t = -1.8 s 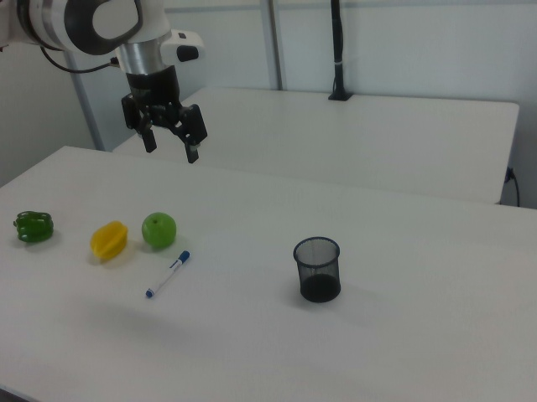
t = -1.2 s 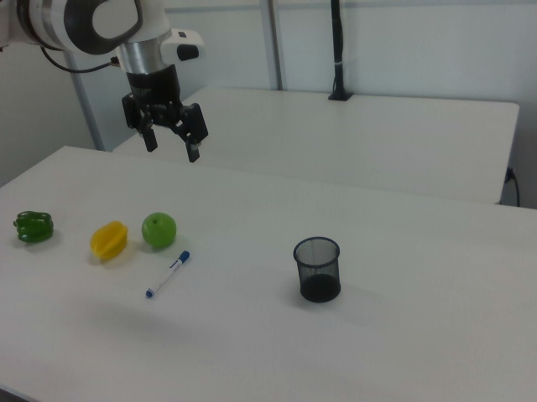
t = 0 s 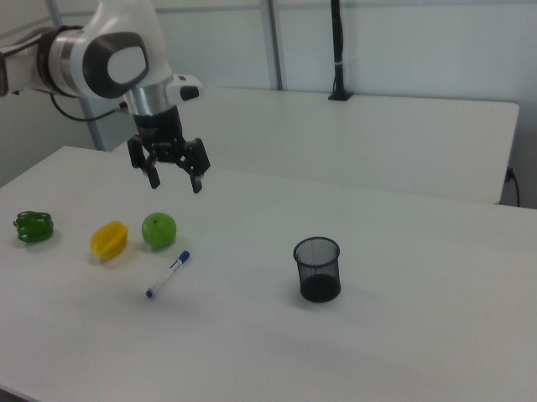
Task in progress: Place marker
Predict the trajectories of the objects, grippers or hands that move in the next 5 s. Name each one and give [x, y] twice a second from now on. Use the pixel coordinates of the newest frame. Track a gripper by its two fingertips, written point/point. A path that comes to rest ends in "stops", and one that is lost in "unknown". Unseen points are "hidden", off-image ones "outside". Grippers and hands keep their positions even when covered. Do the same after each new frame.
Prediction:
blue and white marker: [168, 274] [168, 274] [168, 274] [168, 274] [169, 274] [170, 275] [176, 247] [183, 213] [190, 179] [230, 188] [274, 202]
gripper: [196, 190]/[158, 186] [202, 217]/[167, 213] [206, 239]/[172, 234] [198, 257]/[166, 254] [193, 266]/[172, 265] [182, 266]/[176, 266] [182, 259]/[176, 259] [190, 207]/[185, 206] [201, 165]/[195, 163] [242, 154]/[235, 152] [292, 168]/[285, 166]

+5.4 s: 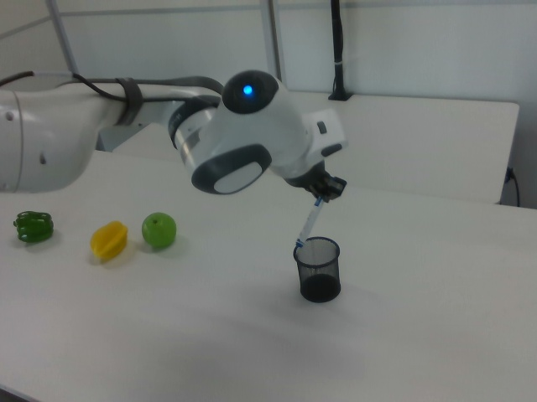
blue and white marker: [313, 215] [322, 223] [329, 232] [326, 243] [324, 254] [323, 261] stops
gripper: [326, 197]/[319, 195] [342, 209]/[335, 207] [337, 216]/[330, 213] [333, 216]/[325, 213] [339, 219]/[318, 211] [336, 211]/[297, 198] [305, 196]/[262, 183] [249, 174]/[211, 152] [171, 143]/[138, 127] [159, 139]/[123, 129] [164, 148]/[125, 140]

